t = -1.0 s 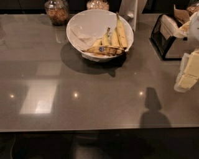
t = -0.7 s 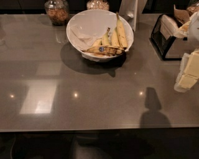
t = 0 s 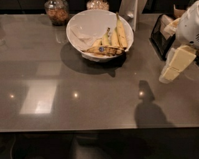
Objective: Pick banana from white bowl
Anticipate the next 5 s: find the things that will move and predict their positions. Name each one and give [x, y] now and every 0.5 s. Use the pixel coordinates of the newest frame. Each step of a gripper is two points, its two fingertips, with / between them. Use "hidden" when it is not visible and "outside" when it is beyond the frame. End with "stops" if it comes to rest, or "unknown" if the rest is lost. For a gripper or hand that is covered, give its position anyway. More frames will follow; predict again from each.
robot gripper with yellow fingers: [165, 82]/[161, 79] [146, 68]/[144, 65] [127, 54]/[126, 51] [116, 47]/[116, 44] [108, 43]/[108, 40] [105, 46]/[106, 42] [103, 49]/[103, 44] [101, 51]/[102, 46] [101, 53]/[103, 48] [102, 54]/[103, 49] [104, 53]/[104, 49]

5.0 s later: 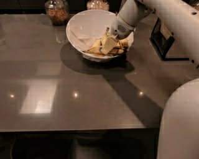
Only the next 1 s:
overripe banana with blue sticker: [105, 51] [107, 49] [111, 43]
robot gripper with yellow fingers: [104, 53]/[104, 49] [105, 51]/[105, 47] [109, 45]/[109, 42]

